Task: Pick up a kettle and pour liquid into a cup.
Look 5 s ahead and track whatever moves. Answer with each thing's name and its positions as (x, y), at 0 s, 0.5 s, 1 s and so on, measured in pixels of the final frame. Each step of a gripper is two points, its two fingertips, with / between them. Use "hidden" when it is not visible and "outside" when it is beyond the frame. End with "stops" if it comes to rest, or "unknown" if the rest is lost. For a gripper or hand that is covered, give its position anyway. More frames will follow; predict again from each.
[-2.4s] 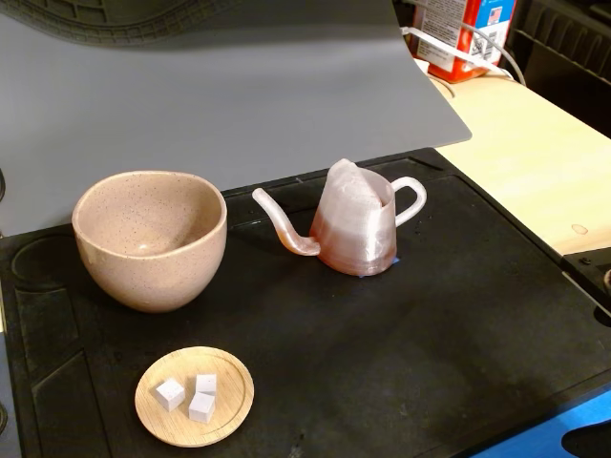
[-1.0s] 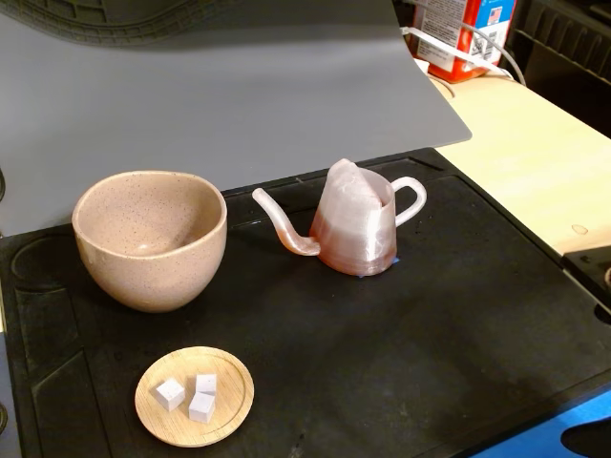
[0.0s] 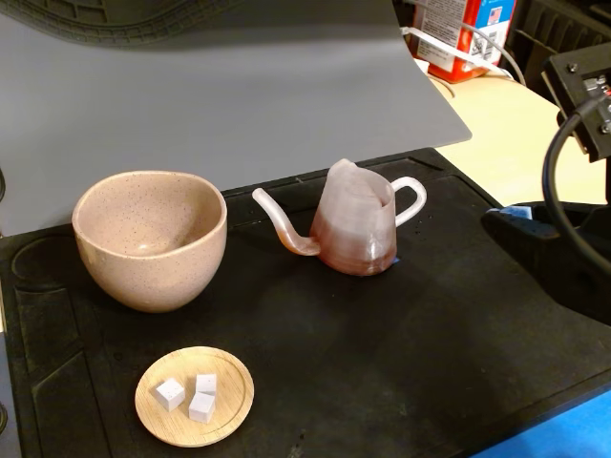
translucent pink kettle: (350, 220) (350, 220) (350, 220) (350, 220) (350, 220) (350, 220) (351, 208) (356, 160) (327, 142) (317, 152) (314, 152)
gripper: (481, 203)/(485, 202) (470, 192)/(493, 186) (407, 162)/(429, 155) (411, 175)/(432, 164) (407, 176)/(427, 162) (403, 165)/(423, 152) (406, 166)/(410, 164) (414, 121)/(418, 119) (386, 81)/(390, 79) (379, 85)/(382, 82) (364, 55)/(368, 51)

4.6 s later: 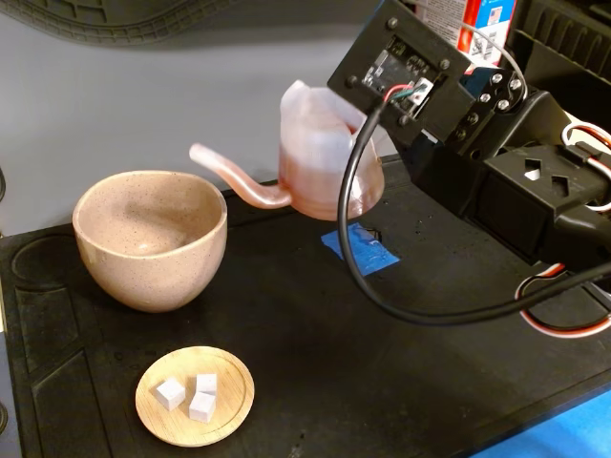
translucent pink kettle: (317, 155) (313, 151) (318, 146) (322, 134) (325, 121) (349, 140) (380, 161) (372, 188) (369, 223) stops
gripper: (379, 79)/(382, 75) (364, 56)/(367, 51) (368, 46)/(370, 41) (365, 53)/(367, 49) (415, 81)/(419, 79) (417, 110)/(421, 108) (448, 121)/(452, 119) (434, 152)/(437, 151) (423, 173)/(426, 170) (421, 166)/(440, 153) (412, 171)/(441, 150)

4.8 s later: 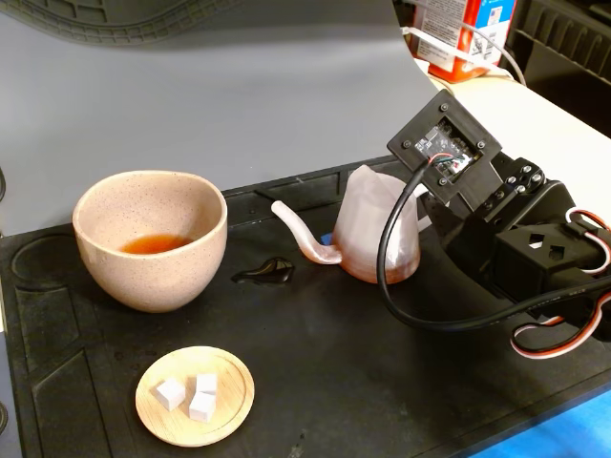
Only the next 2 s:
gripper: (420, 169)/(449, 149) (417, 198)/(445, 176) outside (516, 310)/(516, 310) outside

